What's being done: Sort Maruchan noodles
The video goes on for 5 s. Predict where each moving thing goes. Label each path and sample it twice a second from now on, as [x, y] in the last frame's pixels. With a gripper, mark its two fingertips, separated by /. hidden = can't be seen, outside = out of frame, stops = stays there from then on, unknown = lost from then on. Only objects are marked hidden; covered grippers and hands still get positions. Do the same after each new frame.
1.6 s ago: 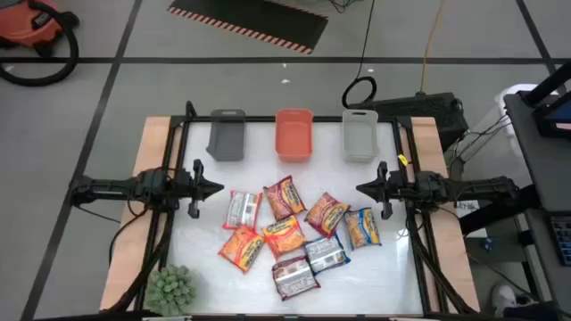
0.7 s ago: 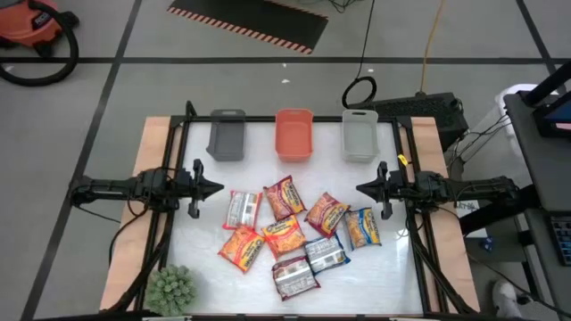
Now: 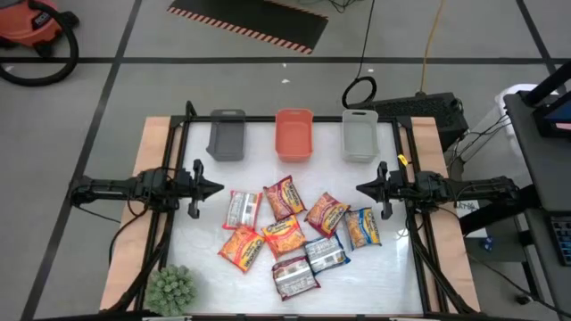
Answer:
robot's right gripper: [356, 190]/[356, 190] [356, 190]/[356, 190] [356, 190]/[356, 190] [357, 189]/[357, 189] [359, 186]/[359, 186] [365, 176]/[365, 176] [347, 171]/[347, 171] [338, 191]/[339, 188] [365, 212]/[367, 202] [376, 247]/[381, 236] [379, 249]/[385, 235]

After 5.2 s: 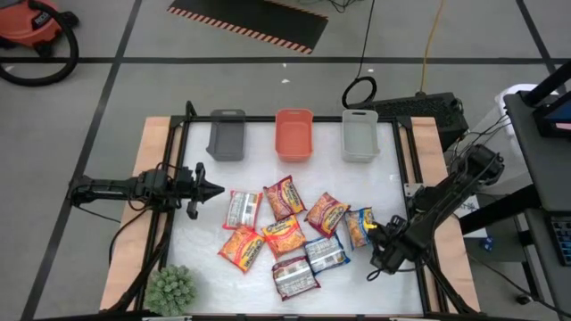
blue and yellow ramen packet: [362, 228] [357, 220] [352, 212] [345, 202] [322, 191] [302, 186] [296, 197] [295, 195] [295, 195] [294, 195] [294, 200]
robot's left gripper: [225, 190]/[225, 191] [225, 190]/[225, 191] [225, 190]/[225, 191] [225, 189]/[225, 190] [225, 188]/[225, 189] [223, 186]/[223, 186] [227, 187]/[226, 190] [257, 201]/[255, 216] [279, 196]/[282, 215] [281, 186]/[284, 204] [278, 192]/[279, 210]
robot's right gripper: [376, 250]/[383, 237] [376, 242]/[379, 236] [377, 230]/[377, 230] [361, 205]/[361, 205] [338, 187]/[338, 187] [322, 183]/[322, 183] [309, 186]/[309, 186] [309, 176]/[309, 176] [309, 177]/[309, 177] [306, 181]/[306, 181] [307, 187]/[307, 187]

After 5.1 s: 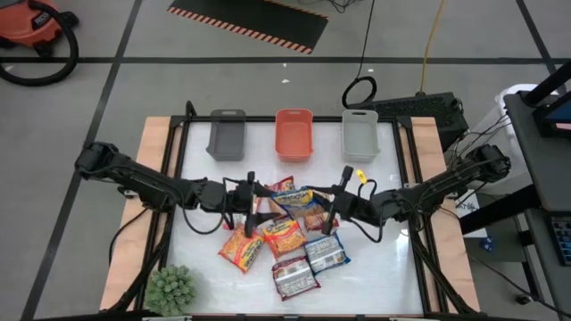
blue and yellow ramen packet: [294, 202] [293, 204] [291, 205] [291, 202] [283, 188] [254, 144] [231, 130] [222, 127] [225, 136] [225, 142] [224, 145]
robot's left gripper: [281, 196]/[282, 214] [290, 200]/[289, 219] [289, 204]/[289, 212] [289, 203]/[289, 211] [278, 187]/[279, 195] [246, 144]/[251, 150] [223, 129]/[229, 131] [217, 133]/[224, 134] [221, 137]/[228, 138] [220, 135]/[231, 136] [213, 124]/[224, 130]
robot's right gripper: [307, 186]/[307, 186] [306, 188]/[306, 188] [305, 189]/[305, 189] [308, 186]/[311, 181] [338, 173]/[344, 167] [342, 174]/[349, 167] [338, 177]/[345, 171] [335, 181]/[341, 174] [335, 181]/[341, 174] [335, 181]/[341, 174] [329, 191]/[334, 183]

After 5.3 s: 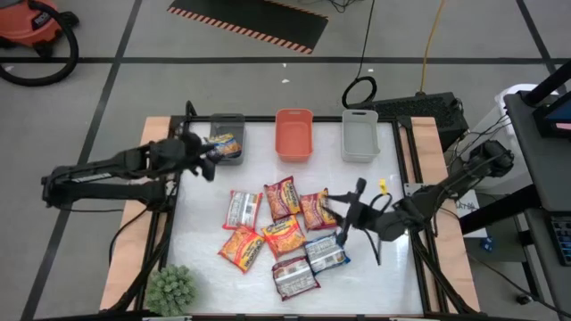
dark red ramen packet: [318, 210] [318, 210] [318, 210] [318, 209] [319, 209] [319, 207] [317, 197] [315, 187] [328, 158] [341, 139] [357, 121]
robot's left gripper: [216, 147]/[225, 155] [226, 158]/[232, 169] [226, 159]/[232, 171] [225, 157]/[232, 169] [226, 152]/[233, 164] [227, 150]/[234, 162] [227, 152]/[234, 164] [228, 162]/[234, 173] [230, 176]/[234, 188] [239, 196]/[242, 210] [238, 217]/[239, 231]
robot's right gripper: [320, 204]/[323, 196] [320, 230]/[321, 220] [331, 229]/[334, 217] [333, 223]/[336, 212] [334, 221]/[336, 213] [334, 214]/[335, 214] [327, 205]/[327, 205] [332, 190]/[332, 190] [345, 164]/[345, 164] [362, 143]/[362, 143] [368, 124]/[368, 124]

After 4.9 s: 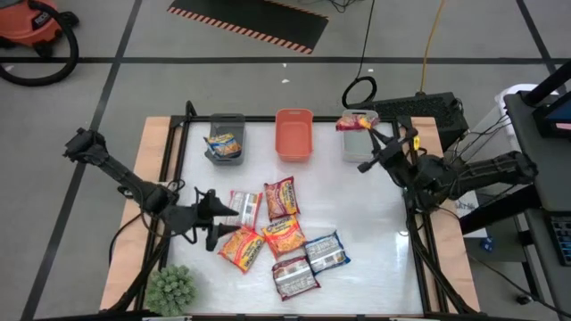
dark red ramen packet: [357, 122] [356, 115] [356, 119] [357, 121] [359, 126] [359, 129] [359, 130] [360, 130] [365, 133] stops
robot's left gripper: [239, 214]/[240, 228] [236, 223]/[237, 238] [237, 223]/[238, 238] [237, 222]/[238, 237] [237, 222]/[238, 238] [242, 218]/[243, 234] [248, 199]/[251, 216] [255, 181]/[259, 197] [256, 182]/[260, 198] stops
robot's right gripper: [369, 127]/[369, 127] [364, 117]/[364, 117] [362, 123]/[362, 123] [365, 120]/[365, 120] [361, 128]/[362, 127] [358, 142]/[362, 140] [360, 130]/[364, 128] [358, 128]/[358, 127] [361, 137]/[361, 137] [349, 154]/[349, 154] [334, 199]/[334, 199]

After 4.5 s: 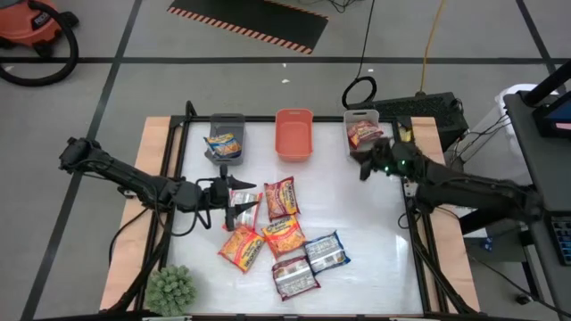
dark red ramen packet: [281, 198] [281, 198] [281, 198] [281, 198] [281, 198] [281, 198] [281, 197] [275, 186] stops
orange ramen packet: [284, 236] [284, 236] [284, 236] [284, 236] [284, 236] [284, 236] [281, 234] [278, 225] [278, 225] [278, 225] [285, 221]
robot's right gripper: [349, 154]/[349, 154] [334, 199]/[334, 199] [329, 233]/[329, 233] [326, 238]/[327, 235] [313, 241]/[313, 237] [302, 244]/[302, 236] [297, 236]/[298, 228] [295, 230]/[296, 221] [300, 233]/[300, 221] [299, 228]/[299, 221] [297, 219]/[298, 219]

